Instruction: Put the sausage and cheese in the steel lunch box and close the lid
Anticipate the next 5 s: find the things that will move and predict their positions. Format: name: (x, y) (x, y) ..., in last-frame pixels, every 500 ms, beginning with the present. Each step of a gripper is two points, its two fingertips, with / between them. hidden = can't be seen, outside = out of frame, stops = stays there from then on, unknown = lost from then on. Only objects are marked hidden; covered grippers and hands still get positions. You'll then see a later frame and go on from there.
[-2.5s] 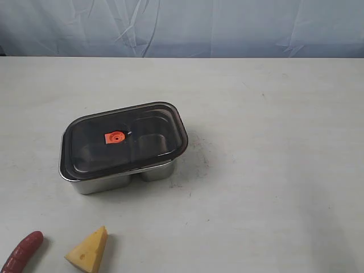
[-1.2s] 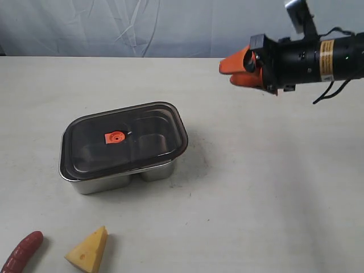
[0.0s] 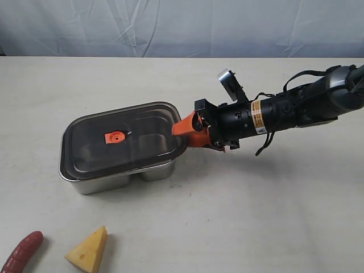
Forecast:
smoky transparent lid with orange valve: (124, 140) (129, 134) (131, 72) (248, 31) (242, 117) (237, 153) (236, 181) stops
robot's right gripper: (171, 129)/(184, 141) (182, 124)/(184, 127) (195, 68)/(196, 70) (281, 19)/(285, 16) (244, 130)/(245, 127) (231, 207)/(231, 205) (228, 244)/(241, 209) (138, 203)/(160, 175) outside/(93, 242) (14, 252)/(52, 227) (58, 244)/(83, 216)

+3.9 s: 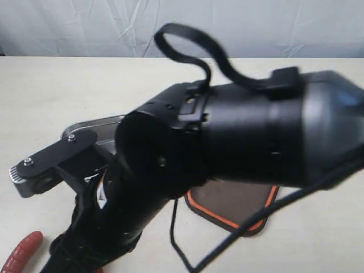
red sausage: (22, 254) (22, 254) (22, 254) (22, 254) (22, 254) (22, 254) (22, 254) (22, 254) (22, 254) (32, 230) (57, 178)
robot's left gripper: outside outside outside outside outside outside outside outside (10, 243)/(36, 246) (6, 271)/outside (24, 195)/(45, 198)
robot's right gripper: (69, 271)/(104, 234) (14, 252)/(53, 227) (46, 253)/(78, 219) (142, 136)/(142, 136) (238, 117)/(238, 117) (282, 147)/(282, 147) (291, 138)/(291, 138) (304, 145)/(304, 145) stops

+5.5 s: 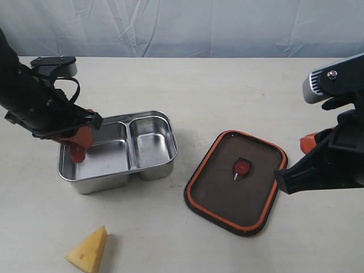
red sausage: (81, 136) (102, 151) stops
yellow cheese wedge: (89, 251) (89, 251) (89, 251) (89, 251) (89, 254) (123, 184) (148, 135) (149, 143) stops
robot's left gripper: (75, 143)/(92, 144) (78, 151)/(92, 154) (79, 200)/(79, 201) (77, 219)/(103, 233) (84, 263)/outside (142, 124)/(160, 134) (138, 121)/(160, 134) (136, 98)/(136, 98) (107, 90)/(107, 90) (96, 107)/(97, 107) (94, 106)/(95, 106)
robot's right gripper: (305, 144)/(305, 144) (306, 144)/(306, 144) (350, 126)/(351, 126) outside outside outside outside (351, 129)/(353, 129) (287, 99)/(307, 102) (286, 144)/(304, 145) (269, 178)/(286, 179)

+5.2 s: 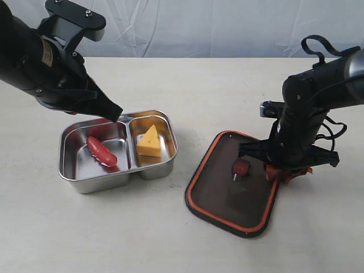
smoky transparent lid with orange valve: (235, 183) (258, 187) (257, 122) (224, 89) (201, 88) (169, 81) (128, 76) (93, 74) (96, 91) (100, 109) (98, 125)
robot's left gripper: (94, 105)/(94, 106) (100, 97)/(126, 108) (142, 77)/(171, 77) (150, 76)/(176, 73) (149, 77)/(175, 78) (156, 80)/(166, 81) (147, 83)/(153, 85) (84, 71)/(89, 78) (95, 86)/(99, 95) (105, 106)/(107, 114) (98, 125)/(100, 133)
robot's right gripper: (269, 180)/(284, 182) (288, 169)/(295, 168) (293, 105)/(301, 105) (263, 82)/(270, 83) (240, 81)/(246, 83) (214, 72)/(220, 74) (211, 65)/(235, 70) (271, 28)/(296, 30) (268, 39)/(292, 40) (266, 48)/(290, 48) (266, 49)/(290, 49)

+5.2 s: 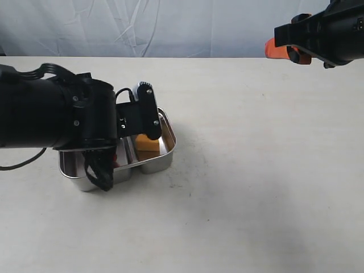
smoky transparent lid with orange valve: (98, 132) (101, 145) (101, 148) (102, 147) (102, 147) (102, 147) (108, 145) (112, 143) (114, 142) (118, 139) (122, 132)
yellow cheese wedge: (147, 137) hidden hidden (147, 136) (147, 136) (147, 136) (147, 136) (148, 135) (150, 134) (150, 134) (155, 133)
robot's left gripper: (99, 129)/(102, 140) (96, 151)/(107, 183) (96, 144)/(106, 177) (118, 142)/(130, 174) (35, 109)/(36, 109) (17, 172)/(18, 172) (42, 181)/(42, 181) (53, 178)/(53, 178) (54, 176)/(54, 176) (56, 164)/(56, 164) (59, 152)/(59, 152)
robot's right gripper: (266, 49)/(290, 49) (266, 50)/(290, 49) (266, 50)/(290, 49) (265, 52)/(289, 52) (266, 54)/(290, 53) (266, 56)/(290, 56) (266, 56)/(290, 56) (266, 56)/(290, 55) (262, 63)/(286, 63) stops

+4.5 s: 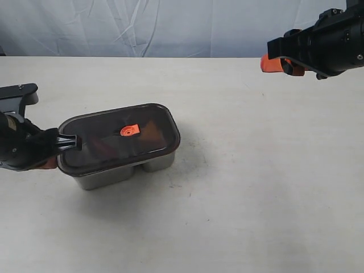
smoky transparent lid with orange valve: (118, 139) (122, 132) (122, 134) (124, 136) (129, 135) stops
steel two-compartment lunch box: (118, 147) (123, 145) (123, 145) (125, 145) (129, 143) stops
red sausage: (103, 148) (107, 146) (108, 146) (109, 145) (113, 144) stops
yellow cheese wedge: (150, 134) (155, 133) (155, 133) (156, 132) (159, 131) stops
robot's left gripper: (56, 164)/(56, 164) (59, 152)/(59, 152) (52, 157)/(53, 157) (61, 153)/(61, 153) (66, 154)/(66, 154) (57, 92)/(58, 92) (87, 110)/(88, 110) (88, 109)/(88, 109) (88, 109)/(88, 109) (89, 116)/(89, 116) (92, 123)/(92, 123)
robot's right gripper: (262, 64)/(285, 64) (262, 64)/(285, 64) (262, 65)/(285, 65) (261, 65)/(285, 65) (261, 64)/(284, 64) (213, 99)/(213, 99) (179, 113)/(179, 113) (175, 156)/(175, 156) (178, 155)/(178, 155) (178, 161)/(179, 161) (178, 128)/(179, 128)

